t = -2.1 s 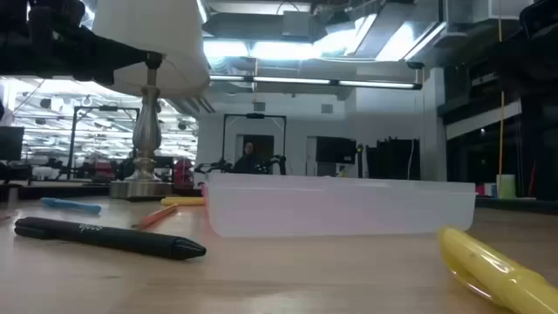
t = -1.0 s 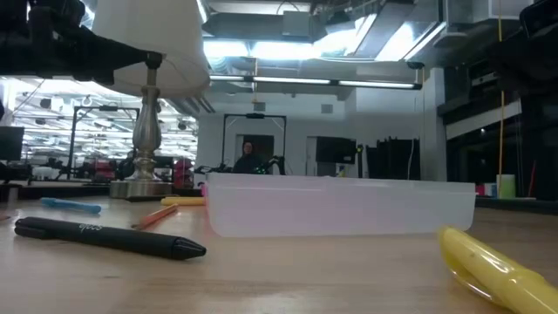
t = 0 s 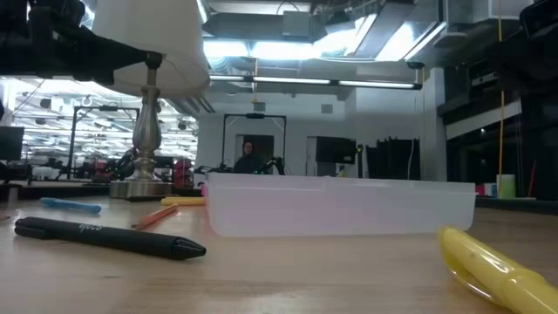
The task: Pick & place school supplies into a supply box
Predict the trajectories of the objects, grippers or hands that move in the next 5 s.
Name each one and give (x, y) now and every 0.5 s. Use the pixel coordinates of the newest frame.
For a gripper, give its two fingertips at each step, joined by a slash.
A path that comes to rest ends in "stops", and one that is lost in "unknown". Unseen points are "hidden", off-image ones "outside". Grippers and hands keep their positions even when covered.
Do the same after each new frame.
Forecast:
robot's left gripper: (147, 56)/(147, 56) (147, 56)/(147, 56) (147, 56)/(147, 56) (147, 56)/(147, 56) (147, 56)/(147, 56) (147, 56)/(147, 56) (148, 60)/(148, 60) (164, 91)/(164, 91) (176, 117)/(176, 117) (195, 123)/(195, 123) (198, 116)/(198, 116)
robot's right gripper: (491, 49)/(487, 51) (491, 49)/(487, 50) (491, 49)/(487, 51) (491, 49)/(487, 51) (484, 53)/(481, 54) (450, 77)/(450, 77) (443, 50)/(443, 50) (435, 56)/(434, 56) (433, 54)/(433, 54) (421, 82)/(421, 82) (401, 57)/(401, 58)

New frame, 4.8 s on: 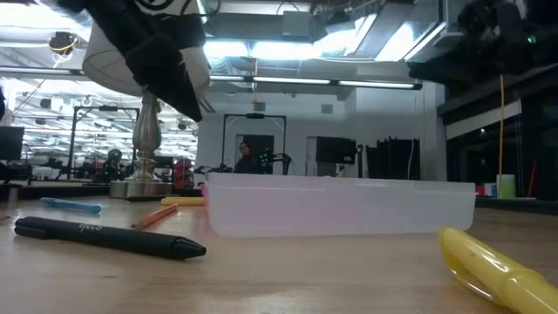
orange pencil: (156, 216) (156, 216) (156, 216) (156, 216) (156, 216) (156, 216) (156, 216) (155, 216) (152, 216) (126, 216) (99, 214)
robot's left gripper: (200, 120)/(200, 120) (199, 115)/(199, 115) (198, 116)/(197, 116) (188, 120)/(194, 118) (178, 134)/(189, 127) (164, 170)/(181, 166) (169, 190)/(190, 185) (164, 212)/(187, 208) (143, 217)/(165, 214) (128, 218)/(141, 218) (132, 218)/(138, 218)
robot's right gripper: (408, 70)/(408, 71) (397, 49)/(397, 50) (397, 44)/(397, 44) (398, 43)/(397, 45) (400, 52)/(398, 54) (399, 53)/(398, 54) (399, 53)/(398, 54) (399, 53)/(397, 53) (399, 55)/(398, 56) (402, 64)/(400, 65) (402, 64)/(400, 65)

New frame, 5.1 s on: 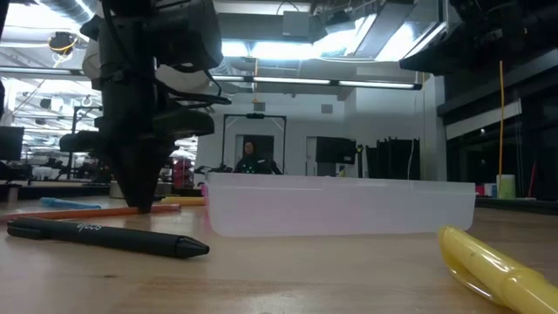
orange pencil: (93, 213) (106, 194) (119, 175) (150, 128) (208, 74) (235, 63) (254, 64) (272, 65) (303, 79) (316, 104) (319, 134)
robot's left gripper: (134, 218)/(138, 218) (142, 211)/(144, 211) (165, 166)/(167, 165) (197, 112)/(199, 111) (239, 48)/(240, 46) (270, 9)/(270, 7) (277, 15)/(277, 14) (293, 38)/(293, 36) (341, 53)/(341, 50) (351, 81)/(352, 79) (352, 108)/(353, 106)
robot's right gripper: (402, 64)/(400, 65) (402, 64)/(400, 65) (402, 64)/(400, 65) (402, 64)/(400, 65) (400, 58)/(399, 59) (395, 23)/(394, 24) (395, 22)/(394, 24) (396, 23)/(394, 25) (396, 22)/(395, 25) (395, 11)/(394, 13) (395, 7)/(394, 8)

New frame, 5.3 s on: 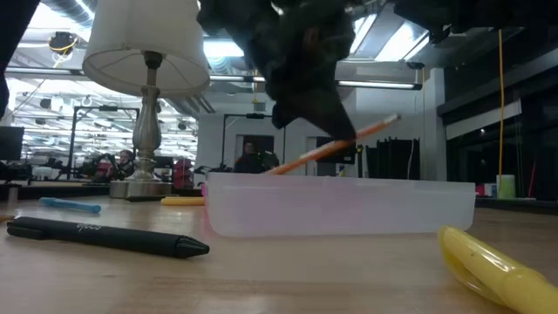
robot's left gripper: (347, 142)/(349, 140) (340, 161)/(341, 160) (340, 151)/(342, 148) (283, 68)/(280, 61) (237, 30)/(229, 22) (226, 74)/(212, 65) (172, 141)/(148, 132) (182, 138)/(157, 128) (170, 178)/(142, 173) (143, 185)/(106, 185) (119, 256)/(78, 272)
robot's right gripper: (395, 7)/(394, 8) (395, 7)/(394, 9) (395, 8)/(394, 10) (395, 8)/(394, 10) (395, 8)/(394, 10) (395, 10)/(394, 11) (395, 33)/(394, 34) (394, 33)/(393, 34) (392, 33)/(391, 34) (395, 46)/(394, 47) (398, 55)/(397, 56)

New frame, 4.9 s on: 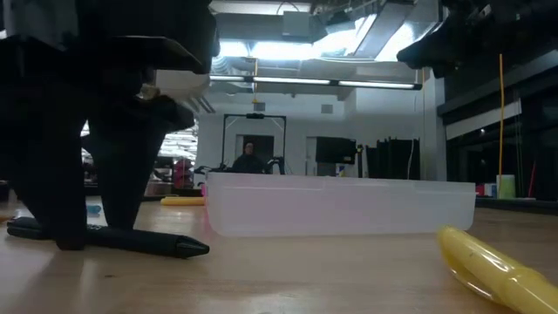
black pen: (107, 237) (104, 237) (99, 236) (63, 165) (189, 45) (269, 7) (316, 22) (315, 63) (303, 130) (303, 139) (304, 146)
robot's left gripper: (121, 250)/(81, 265) (116, 242)/(85, 251) (94, 242)/(89, 243) (69, 167)/(65, 166) (205, 26)/(202, 24) outside (326, 23)/(327, 21) (311, 56)/(311, 55) (312, 129)/(313, 129) (312, 137)/(315, 136) (312, 138)/(315, 136)

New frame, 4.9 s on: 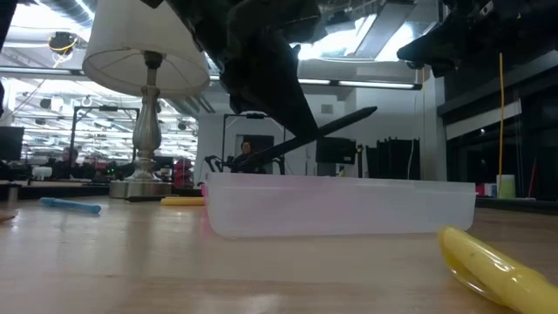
black pen: (305, 139) (301, 177) (300, 180) hidden hidden hidden hidden hidden hidden hidden hidden
robot's left gripper: (312, 138)/(315, 136) (306, 180)/(308, 180) (305, 183)/(308, 183) (304, 185)/(307, 185) (294, 79)/(293, 78) (220, 82)/(220, 82) (198, 113)/(198, 113) (208, 106)/(208, 106) (210, 102)/(210, 102) stops
robot's right gripper: (398, 53)/(397, 55) (399, 53)/(397, 55) (399, 53)/(397, 55) (399, 53)/(397, 55) (399, 53)/(397, 55) (399, 53)/(397, 55) (395, 41)/(394, 42) (406, 73)/(406, 73) (423, 116)/(422, 117) (431, 125)/(431, 125) (431, 158)/(431, 158)

